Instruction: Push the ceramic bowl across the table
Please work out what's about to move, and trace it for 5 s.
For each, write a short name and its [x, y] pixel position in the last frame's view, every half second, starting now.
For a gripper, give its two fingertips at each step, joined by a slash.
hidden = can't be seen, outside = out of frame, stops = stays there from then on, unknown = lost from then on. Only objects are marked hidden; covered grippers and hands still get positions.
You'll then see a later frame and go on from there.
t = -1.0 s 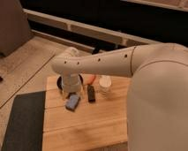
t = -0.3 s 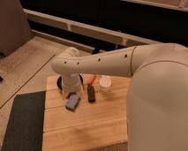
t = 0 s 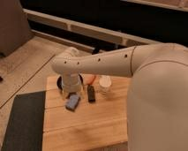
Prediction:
dark ceramic bowl: [70, 83] [70, 83] [70, 83] [70, 83] [70, 83] [70, 83] [70, 83] [70, 82] [70, 79] stops
robot's right gripper: [65, 99]/[83, 97] [65, 99]/[83, 97] [65, 100]/[83, 97] [65, 95]/[83, 92] [67, 93]/[83, 90] [67, 96]/[82, 94] [69, 99]/[83, 94] [71, 97]/[85, 91] [70, 84]/[83, 80] [69, 77]/[83, 73] [69, 78]/[83, 73]

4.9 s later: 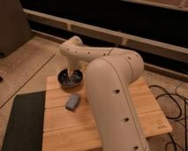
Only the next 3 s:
dark ceramic bowl: [70, 78] [70, 78] [70, 78] [70, 78] [68, 75] [65, 72] [61, 72]
robot's right gripper: [69, 77]/[83, 73] [66, 87]/[80, 80] [66, 94]/[80, 88] [67, 95]/[80, 89] [65, 87]/[77, 81] [68, 79]/[79, 73] [66, 77]/[78, 71]

